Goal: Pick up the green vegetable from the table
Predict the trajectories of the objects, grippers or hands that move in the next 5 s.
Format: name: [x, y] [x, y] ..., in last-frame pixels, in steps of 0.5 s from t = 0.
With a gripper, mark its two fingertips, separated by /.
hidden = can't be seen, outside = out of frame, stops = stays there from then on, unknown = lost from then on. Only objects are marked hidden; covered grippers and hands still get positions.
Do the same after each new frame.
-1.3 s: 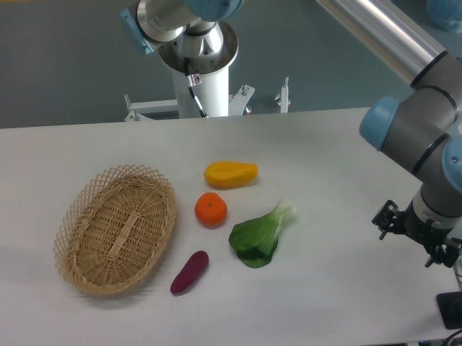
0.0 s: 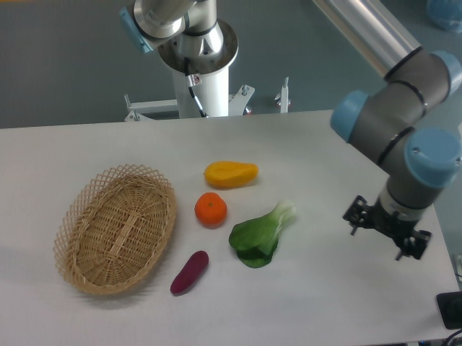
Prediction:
green bok choy: [261, 235] [261, 235] [261, 235] [261, 235] [261, 235] [261, 235] [261, 235] [268, 240] [286, 244] [309, 247] [324, 254]
gripper: [399, 256]/[357, 233] [340, 236]/[305, 212] [309, 230]/[277, 206] [297, 229]/[267, 205] [291, 229]/[262, 205] [290, 230]/[261, 207] [286, 231]/[261, 212] [279, 228]/[275, 226] [297, 230]/[294, 228] [323, 231]/[319, 229] [345, 241]/[340, 238]

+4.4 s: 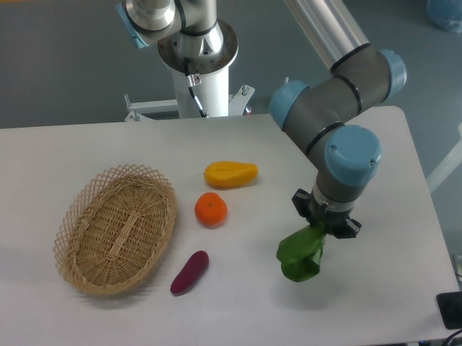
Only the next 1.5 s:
green bok choy: [308, 247] [322, 253] [337, 260] [347, 259]
gripper: [320, 230]/[316, 227] [343, 240]/[338, 237] [353, 247]/[347, 243] [362, 244]/[356, 240]

